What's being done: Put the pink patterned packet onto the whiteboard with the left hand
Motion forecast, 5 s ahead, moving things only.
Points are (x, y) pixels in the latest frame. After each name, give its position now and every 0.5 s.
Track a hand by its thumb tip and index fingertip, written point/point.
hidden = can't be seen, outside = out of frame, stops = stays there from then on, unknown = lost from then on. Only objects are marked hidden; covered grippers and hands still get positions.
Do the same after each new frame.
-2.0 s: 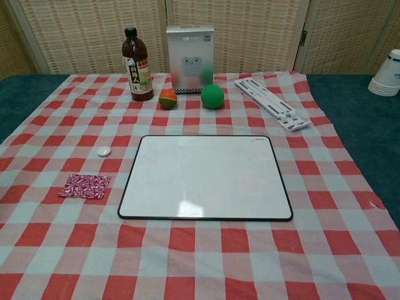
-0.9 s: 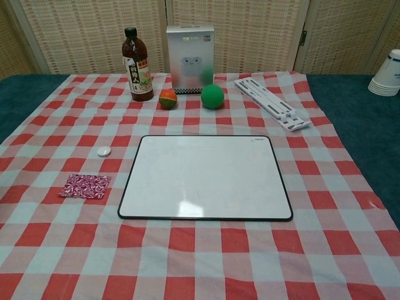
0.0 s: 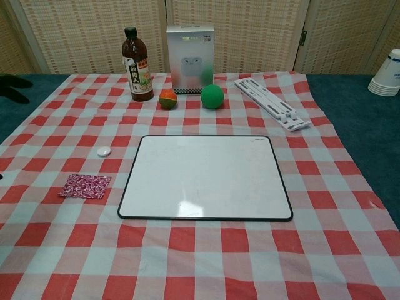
pink patterned packet: (86, 186) (86, 186) (86, 186) (86, 186) (86, 186) (86, 186) (86, 186) (86, 186) (92, 181) (126, 156) (184, 145)
left robot hand: (1, 177)/(31, 84) (65, 214)/(106, 144) (103, 201)/(136, 151) (96, 196)/(124, 151) (79, 198)/(102, 163) (76, 200)/(95, 171) (75, 199)/(92, 173) (76, 199)/(91, 174) (82, 192)/(95, 168) (114, 167)/(127, 144) (175, 156)/(185, 133)

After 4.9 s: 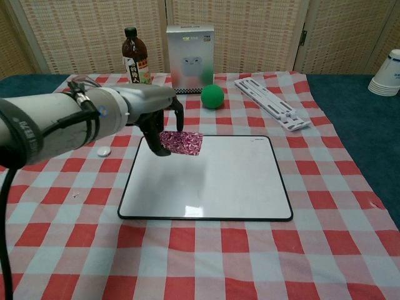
pink patterned packet: (179, 142) (206, 156) (188, 165) stops
white round magnet: (104, 151) (104, 151) (104, 151) (104, 151) (104, 151) (104, 151) (104, 151) (104, 151) (103, 150) (126, 139) (172, 144)
left robot hand: (169, 153)/(180, 130) (199, 166)/(205, 144) (182, 168)/(191, 142) (135, 158)/(145, 135) (106, 152)/(115, 134) (102, 156)/(109, 141) (101, 157)/(106, 144) (102, 157)/(106, 146) (101, 155)/(105, 144) (123, 144)/(127, 133) (170, 150)/(174, 137)

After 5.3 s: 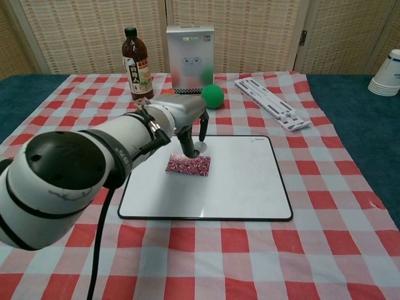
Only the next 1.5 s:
white round magnet: (200, 147) (194, 156) (191, 161) (191, 161)
left robot hand: (198, 154)/(201, 140) (192, 163)/(195, 150) (187, 162)/(190, 148) (176, 142)/(181, 124)

